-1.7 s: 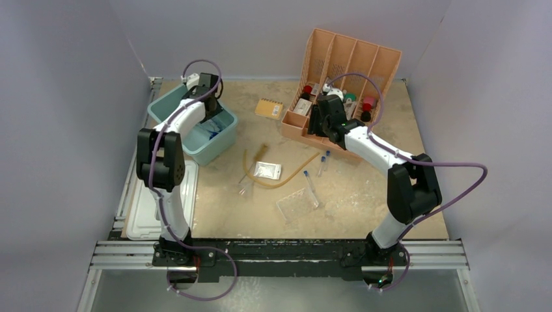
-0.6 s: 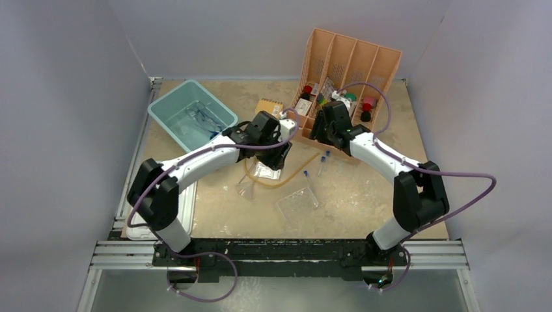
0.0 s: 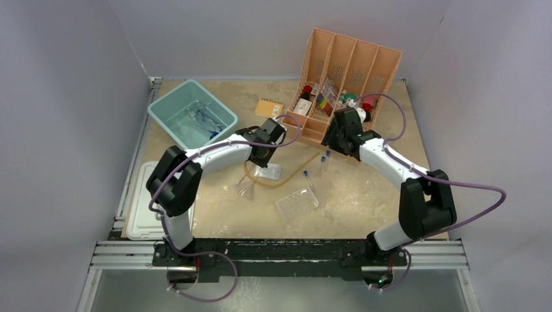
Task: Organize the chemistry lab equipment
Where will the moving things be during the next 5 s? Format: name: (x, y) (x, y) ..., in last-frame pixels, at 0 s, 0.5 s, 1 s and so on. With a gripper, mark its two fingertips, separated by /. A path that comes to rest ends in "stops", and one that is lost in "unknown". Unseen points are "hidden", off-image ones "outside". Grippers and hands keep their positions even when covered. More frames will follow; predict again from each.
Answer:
brown test tube brush: (254, 161) (254, 161) (254, 161) hidden hidden hidden hidden hidden hidden (210, 109) (210, 109)
amber rubber tubing: (278, 175) (278, 175) (279, 173) (280, 167) (271, 150) (264, 158) stops
robot's left gripper: (258, 161)/(261, 163) (251, 161)/(255, 164) (255, 159)/(256, 159) (257, 121)/(258, 121) (226, 93)/(227, 93) (204, 95)/(205, 94) (209, 113)/(210, 111) (212, 114)/(218, 109) (253, 101)/(267, 100) (274, 138)/(280, 140) (268, 143)/(278, 151)
robot's right gripper: (324, 142)/(335, 147) (327, 142)/(338, 146) (329, 141)/(341, 144) (332, 138)/(344, 142) (332, 138)/(344, 142) (333, 138)/(345, 141) stops

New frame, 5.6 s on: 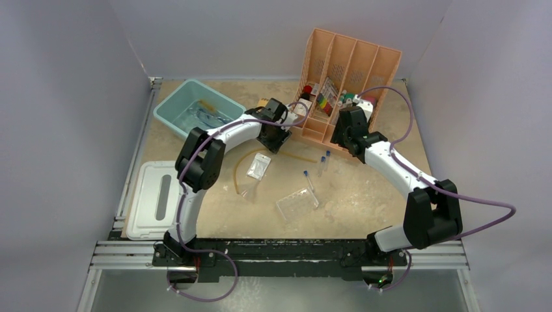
amber rubber tubing: (264, 157) (258, 154) (251, 145) hidden hidden (198, 119) (197, 120) (197, 121) (197, 119) stops
robot's left gripper: (270, 146)/(277, 152) (273, 148)/(274, 149) (264, 122)/(264, 122) (220, 69)/(222, 70) (175, 78)/(176, 78) (182, 97)/(183, 97) (191, 120)/(192, 120) (191, 116)/(200, 112) (228, 105)/(244, 104) (247, 145)/(262, 147) (248, 162)/(259, 162)
robot's right gripper: (337, 137)/(350, 141) (338, 137)/(351, 140) (339, 135)/(352, 139) (338, 135)/(351, 139) (338, 135)/(351, 139) (338, 135)/(351, 139) (338, 135)/(351, 139) (338, 135)/(351, 139) (336, 136)/(349, 140) (333, 136)/(346, 139) (304, 140)/(316, 139)

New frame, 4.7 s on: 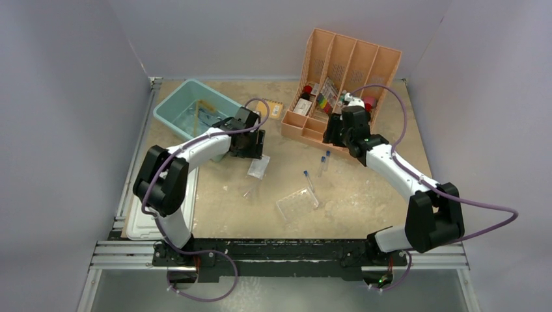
small white packet: (259, 165) (259, 166) (260, 166) (263, 167) (262, 166) (261, 165) (242, 139) (214, 106) (217, 122) (220, 122) hidden
robot's left gripper: (245, 156)/(260, 157) (249, 165)/(259, 165) (253, 165)/(261, 164) (256, 165)/(262, 164) (259, 166)/(264, 165) (258, 167)/(259, 167) (257, 144)/(258, 144) (202, 105)/(203, 105) (213, 123)/(214, 122) (211, 121)/(221, 118) (246, 132)/(262, 136)
robot's right gripper: (324, 135)/(337, 137) (291, 145)/(302, 142) (279, 159)/(289, 158) (270, 170)/(276, 170) (267, 164)/(269, 164) (267, 159)/(269, 159) (277, 139)/(283, 139) (288, 142)/(295, 142) (292, 143)/(300, 143) (291, 144)/(298, 144) (299, 150)/(307, 152)

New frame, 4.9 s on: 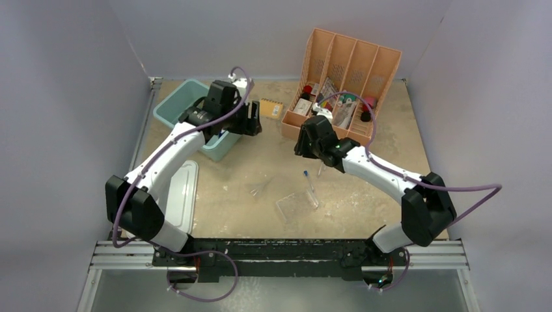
clear funnel: (260, 188) (260, 188) (260, 188) (258, 186) (235, 157) (212, 128) (200, 121) (206, 132) (206, 138) (203, 137) hidden
robot's left gripper: (244, 126)/(261, 129) (259, 167)/(273, 173) (262, 175)/(269, 179) (266, 181)/(268, 182) (269, 161)/(271, 162) (225, 101)/(227, 100) (187, 112)/(189, 111) (198, 128)/(200, 127) (198, 137)/(204, 133) (194, 120)/(204, 115) (229, 116)/(241, 113)
robot's right gripper: (296, 148)/(304, 149) (308, 160)/(322, 165) (313, 162)/(327, 168) (317, 160)/(331, 167) (318, 159)/(332, 165) (318, 157)/(332, 163) (317, 158)/(331, 163) (316, 157)/(330, 163) (315, 156)/(330, 161) (320, 158)/(335, 161) (306, 161)/(318, 161)

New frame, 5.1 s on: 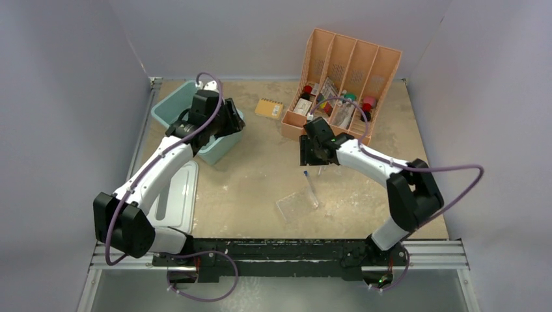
blue-capped test tube: (309, 180) (307, 171) (306, 161) (303, 150) (297, 142) (297, 140) (297, 141) (294, 146) (295, 149) (295, 150) hidden
robot's left gripper: (233, 126)/(244, 123) (240, 131)/(251, 128) (247, 133)/(259, 130) (270, 134)/(282, 132) (291, 139)/(300, 141) (298, 144)/(302, 145) (297, 147)/(298, 148) (296, 152)/(297, 154) (295, 155)/(295, 157) (294, 153)/(296, 157) (266, 136)/(278, 142)
robot's right gripper: (302, 163)/(313, 162) (302, 172)/(309, 171) (307, 172)/(308, 172) (301, 135)/(302, 136) (299, 129)/(300, 129) (296, 130)/(298, 131) (301, 127)/(311, 131) (296, 140)/(303, 142) (295, 144)/(300, 146) (298, 145)/(299, 145) (313, 157)/(315, 156)

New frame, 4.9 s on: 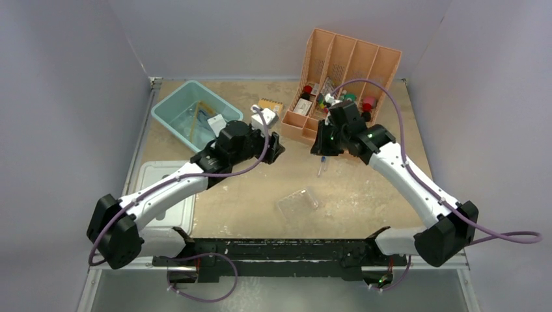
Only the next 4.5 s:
robot's left gripper: (274, 141)/(284, 148) (232, 115)/(246, 112) (241, 119)/(255, 117) stops
robot's right gripper: (312, 151)/(314, 151) (305, 175)/(306, 174) (307, 182)/(309, 181) (306, 182)/(308, 182) (309, 182)/(311, 182) (310, 188)/(311, 187) (305, 181)/(307, 180) (303, 174)/(305, 173) stops

